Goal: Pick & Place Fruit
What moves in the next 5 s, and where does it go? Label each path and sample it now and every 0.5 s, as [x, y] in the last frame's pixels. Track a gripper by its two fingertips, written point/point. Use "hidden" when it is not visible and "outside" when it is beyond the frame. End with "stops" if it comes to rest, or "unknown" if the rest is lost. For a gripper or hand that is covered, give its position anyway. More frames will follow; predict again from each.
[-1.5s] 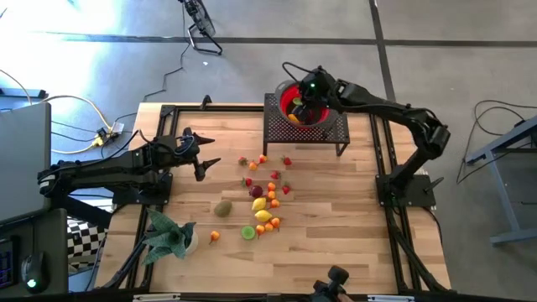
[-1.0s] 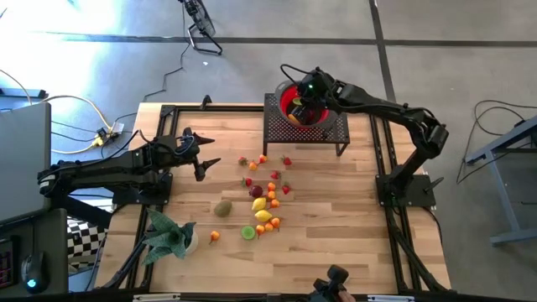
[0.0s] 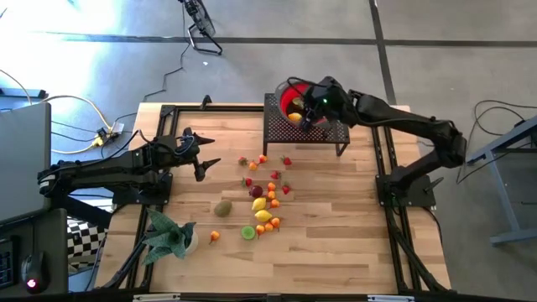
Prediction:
robot's right gripper: [299, 105]/[301, 101] [297, 119]/[298, 117] [294, 126]/[296, 123] [290, 136]/[291, 133] [282, 159]/[283, 157] [281, 176]/[282, 173] [282, 175]/[283, 172] [281, 175]/[282, 172] [277, 177]/[278, 174] [288, 176]/[290, 174] [288, 181]/[290, 179]

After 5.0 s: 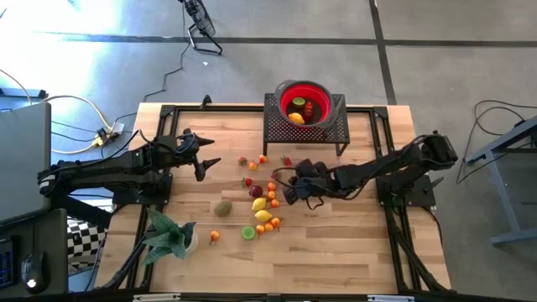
robot's right gripper: [288, 181]/[290, 179] [289, 182]/[291, 181] [286, 184]/[288, 183] [286, 181]/[288, 179] [282, 181]/[291, 175] [284, 180]/[293, 175] [284, 180]/[293, 175] [283, 181]/[292, 177] [283, 185]/[292, 181] [281, 183]/[290, 179] [277, 185]/[286, 180]

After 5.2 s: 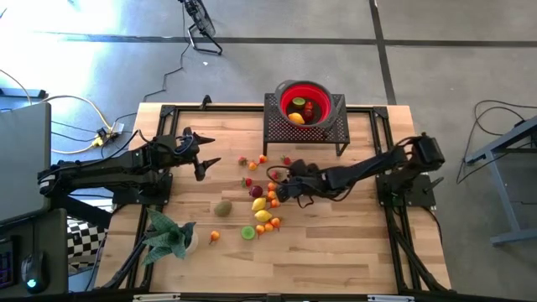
red strawberry: hidden [296, 194] hidden hidden hidden hidden hidden hidden hidden hidden [286, 177]
robot's right gripper: [278, 182]/[286, 177] [298, 193]/[306, 188] [301, 191]/[310, 186] [298, 192]/[307, 186] [299, 191]/[303, 188] [300, 191]/[303, 188] [300, 190]/[302, 188] [301, 189]/[302, 189] [301, 189]/[301, 189] [299, 187]/[299, 187] [291, 174]/[291, 174]

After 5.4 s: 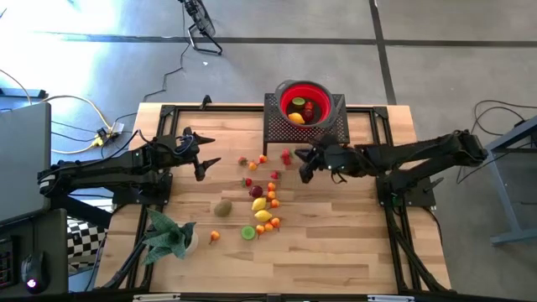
red strawberry: [286, 154] [289, 136] [288, 131] [291, 120] [304, 105] [315, 105] [315, 110] stops
robot's right gripper: [295, 151]/[295, 151] [298, 134]/[298, 134] [297, 128]/[297, 128] [297, 121]/[297, 121] [311, 99]/[312, 99] [324, 104]/[324, 104] [319, 106]/[324, 103] [317, 106]/[325, 101] [315, 106]/[323, 100] [316, 114]/[323, 107] [301, 156]/[303, 148]

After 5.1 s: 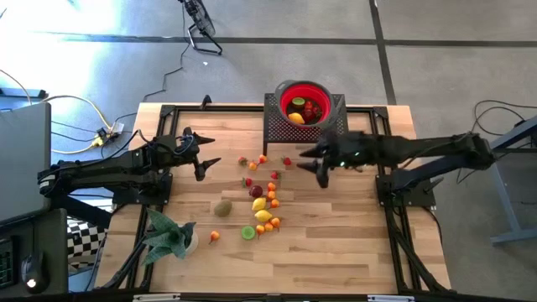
robot's right gripper: [297, 165]/[300, 156] [289, 191]/[291, 185] [288, 182]/[290, 180] [286, 184]/[288, 184] [282, 180]/[290, 178] [278, 178]/[285, 176] [278, 176]/[285, 174] stops

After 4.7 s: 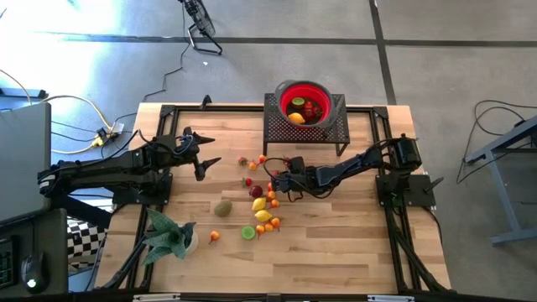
red strawberry: [275, 174] [273, 172] [270, 169] [270, 145] [280, 122] [289, 107] [301, 106] [309, 107] [309, 110] stops
robot's right gripper: [280, 174]/[282, 174] [281, 173]/[281, 173] [275, 171]/[275, 171] [278, 146]/[278, 146] [287, 123]/[288, 123] [295, 108]/[296, 108] [306, 106]/[306, 106] [316, 106]/[316, 106] [310, 109]/[317, 104] [298, 129]/[303, 123] [294, 169]/[296, 163]

